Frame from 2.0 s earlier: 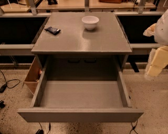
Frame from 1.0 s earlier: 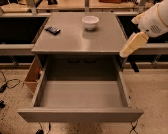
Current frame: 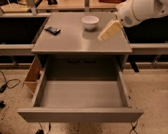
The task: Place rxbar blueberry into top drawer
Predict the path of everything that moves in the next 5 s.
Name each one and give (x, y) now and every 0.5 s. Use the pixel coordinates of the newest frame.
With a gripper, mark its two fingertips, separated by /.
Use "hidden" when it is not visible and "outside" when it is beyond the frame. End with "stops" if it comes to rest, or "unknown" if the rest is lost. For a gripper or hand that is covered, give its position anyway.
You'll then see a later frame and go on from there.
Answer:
robot gripper: (100, 39)/(117, 7) (92, 34)/(107, 4) (84, 31)/(97, 3) (74, 28)/(88, 3) (65, 25)/(78, 3) (61, 27)/(74, 6) (54, 30)/(65, 10) (49, 33)/(61, 14) (45, 36)/(57, 18) (44, 36)/(56, 19) (43, 36)/(55, 20)

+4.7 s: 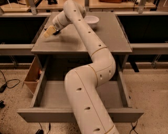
dark blue snack bar: (52, 31) (52, 31) (52, 31) (52, 31) (52, 31) (52, 31) (52, 31) (52, 31) (51, 32) (52, 24) (55, 19)
robot gripper: (44, 36)/(55, 19) (42, 36)/(54, 20) (40, 36)/(53, 21) (43, 37)/(55, 23) (43, 36)/(54, 23) (44, 35)/(54, 25) (45, 34)/(54, 26) (46, 34)/(53, 28) (48, 33)/(53, 29) (48, 25)/(54, 22) (51, 20)/(58, 17)

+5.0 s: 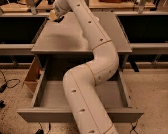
dark blue snack bar: (55, 19) (55, 20) (55, 22) (56, 30) (59, 36) (64, 40) (68, 40) (71, 40) (77, 39) (80, 49) (74, 75)
robot gripper: (51, 20)/(58, 17) (51, 21)/(58, 18) (51, 23)/(58, 20) (52, 32)/(59, 28) (55, 38)/(63, 34) (59, 41)/(68, 37) (63, 41)/(74, 38) (65, 41)/(77, 37) (71, 40)/(84, 37) (74, 50)/(87, 47) (69, 76)/(78, 74)

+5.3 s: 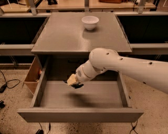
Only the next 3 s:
dark blue snack bar: (74, 84) (74, 83) (74, 83) (75, 92) (76, 95) stops
robot gripper: (69, 85)/(78, 82) (69, 84)/(77, 81) (69, 84)/(78, 81) (62, 84)/(82, 77) (61, 77)/(87, 68) (62, 68)/(91, 57) (64, 59)/(96, 46)

